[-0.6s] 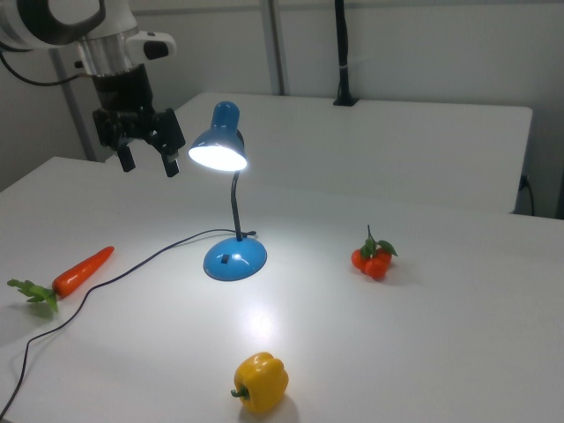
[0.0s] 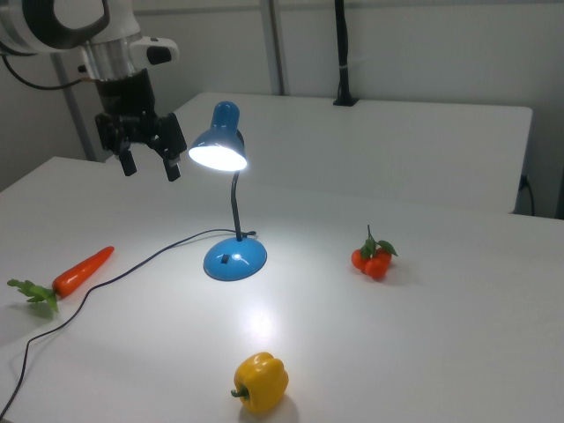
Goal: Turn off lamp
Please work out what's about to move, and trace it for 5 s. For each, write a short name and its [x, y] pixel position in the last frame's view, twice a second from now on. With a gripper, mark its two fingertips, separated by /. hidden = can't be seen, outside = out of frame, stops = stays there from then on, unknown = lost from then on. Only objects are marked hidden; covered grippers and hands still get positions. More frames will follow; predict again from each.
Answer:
gripper: [174, 179]/[135, 174] [171, 182]/[140, 179] [157, 185]/[157, 185] [165, 199]/[165, 199] [182, 238]/[181, 238] [204, 263]/[204, 263] [220, 260]/[220, 259] [227, 255]/[227, 255] [227, 259]/[227, 259] [226, 261]/[226, 261] [215, 276]/[215, 276]

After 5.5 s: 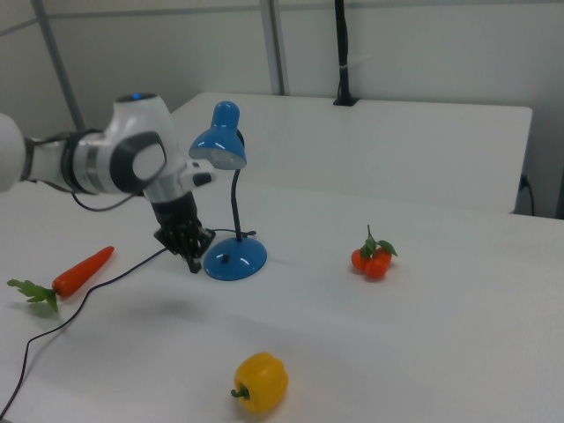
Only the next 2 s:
gripper: [197, 270]/[197, 270] [180, 216]/[179, 216] [160, 188]/[160, 188] [161, 191]/[148, 190] [167, 181]/[129, 178]

